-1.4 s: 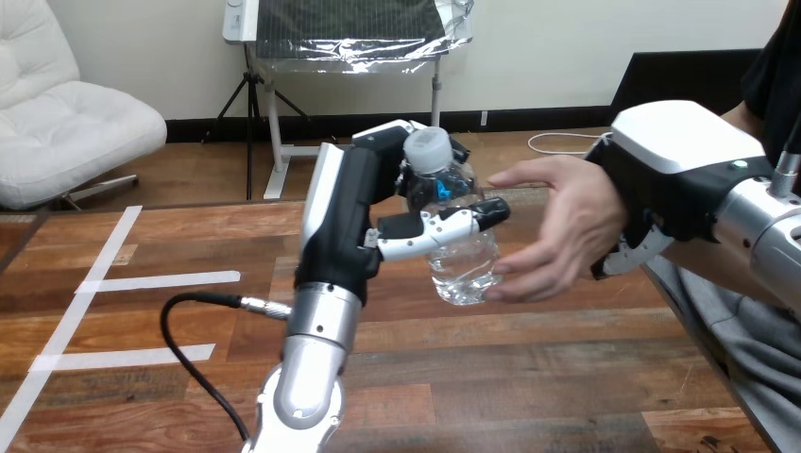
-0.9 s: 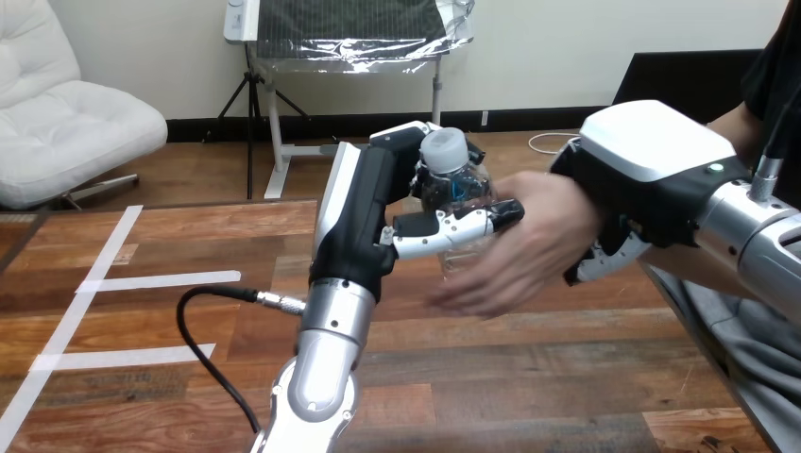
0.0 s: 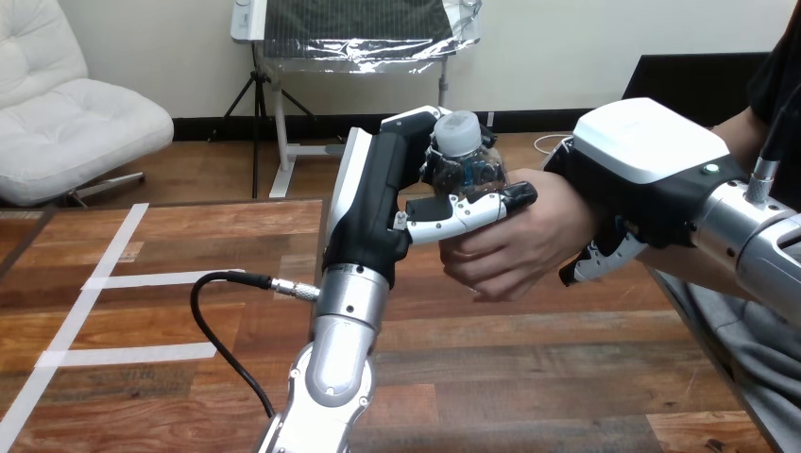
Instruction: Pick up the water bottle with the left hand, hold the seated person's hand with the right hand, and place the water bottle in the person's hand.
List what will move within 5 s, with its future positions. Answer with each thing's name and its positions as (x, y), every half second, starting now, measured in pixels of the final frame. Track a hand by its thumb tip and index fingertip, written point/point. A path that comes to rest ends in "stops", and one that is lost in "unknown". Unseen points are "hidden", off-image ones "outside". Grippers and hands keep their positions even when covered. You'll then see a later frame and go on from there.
clear plastic water bottle: (473, 206) (481, 203) (486, 204) (499, 211) (508, 224) (515, 238) (523, 252) (542, 268) (567, 283) (587, 295) (593, 298)
left robot hand: (533, 193)/(493, 139) (544, 191)/(505, 136) (551, 193)/(511, 137) (562, 209)/(528, 135) (574, 203)/(530, 112) (585, 191)/(527, 84) (597, 179)/(524, 56) (596, 166)/(522, 50) (579, 150)/(517, 51) (531, 144)/(497, 65) (480, 171)/(464, 103)
right robot hand: (564, 278)/(541, 174) (571, 278)/(545, 172) (576, 282)/(546, 172) (583, 290)/(542, 175) (586, 294)/(538, 176) (588, 298)/(535, 176) (590, 301)/(531, 176) (591, 304)/(532, 178) (591, 303)/(532, 175) (591, 285)/(540, 156) (557, 255)/(539, 136)
person's hand: (491, 176)/(442, 247) (501, 173)/(449, 244) (507, 174)/(455, 245) (519, 181)/(465, 251) (525, 194)/(473, 257) (528, 208)/(480, 263) (531, 222)/(487, 268) (550, 237)/(506, 270) (574, 258)/(531, 278) (597, 274)/(551, 292) (605, 279)/(556, 297)

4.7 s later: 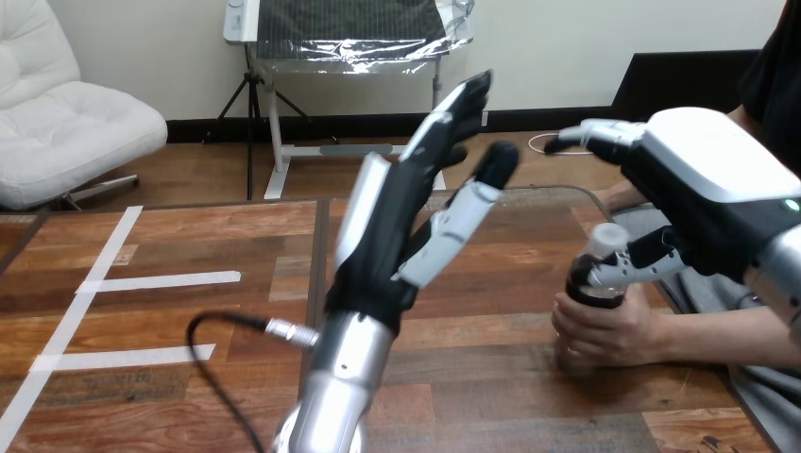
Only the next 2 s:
left robot hand: (508, 146)/(487, 74) (461, 188)/(448, 123) (409, 216)/(395, 148) (377, 256)/(359, 188) (349, 299)/(328, 233)
right robot hand: (591, 274)/(547, 146) (534, 243)/(534, 129) (518, 226)/(519, 138) (515, 232)/(515, 162) (516, 244)/(514, 190)

